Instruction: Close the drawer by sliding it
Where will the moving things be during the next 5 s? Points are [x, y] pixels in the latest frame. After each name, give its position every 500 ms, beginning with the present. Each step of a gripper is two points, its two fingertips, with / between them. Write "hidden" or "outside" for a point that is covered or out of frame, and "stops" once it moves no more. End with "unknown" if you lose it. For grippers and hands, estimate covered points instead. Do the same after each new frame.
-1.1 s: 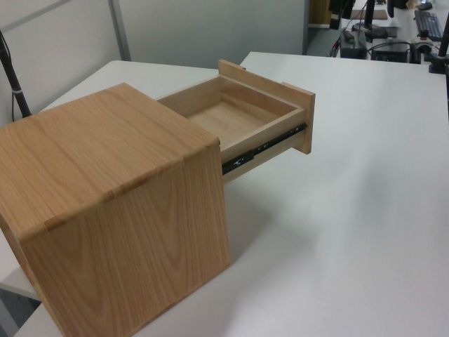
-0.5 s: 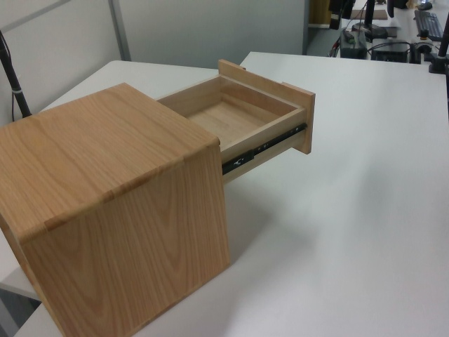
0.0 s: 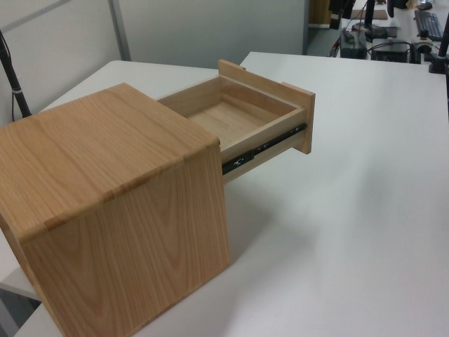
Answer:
wooden drawer: [230, 124] [230, 124] [230, 124] [230, 124] [230, 124] [224, 127] [209, 134] [188, 145] [157, 160] [141, 169] hidden
gripper: [346, 19]/[334, 29] [347, 17]/[353, 28] [342, 43]/[349, 48] [316, 73]/[316, 73] [275, 100]/[275, 100] [265, 99]/[266, 99] [260, 103]/[260, 103] [243, 108]/[244, 108] [212, 119]/[212, 119] [192, 127]/[192, 127] [184, 123]/[184, 123]

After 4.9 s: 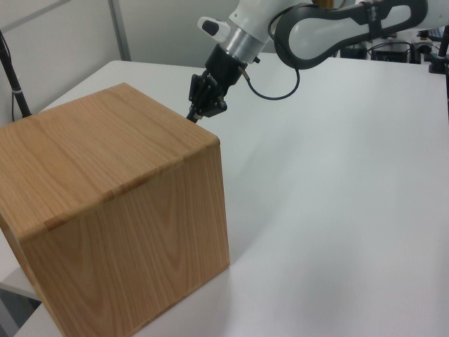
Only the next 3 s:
gripper: [187, 125]/[188, 125] [175, 120]/[176, 121] [231, 57]/[231, 57] [303, 30]/[303, 30] [338, 28]/[338, 28] [344, 26]/[341, 33] [348, 20]/[343, 31]

